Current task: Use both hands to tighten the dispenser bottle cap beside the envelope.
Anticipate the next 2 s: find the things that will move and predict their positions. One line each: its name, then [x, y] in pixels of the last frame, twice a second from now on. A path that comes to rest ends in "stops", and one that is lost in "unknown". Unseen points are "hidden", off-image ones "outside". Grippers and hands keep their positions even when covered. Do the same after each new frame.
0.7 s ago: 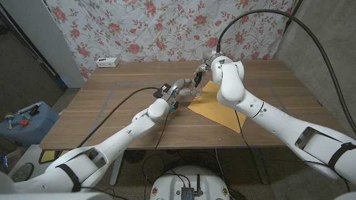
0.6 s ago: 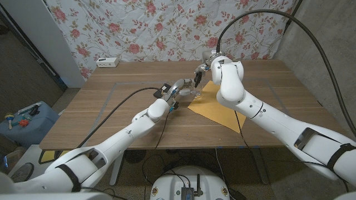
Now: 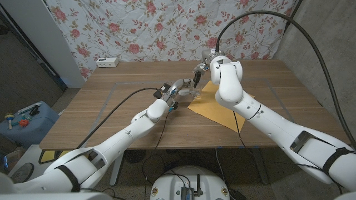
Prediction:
robot's right hand: [197, 73] [197, 70] [197, 66] [197, 61] [197, 56]

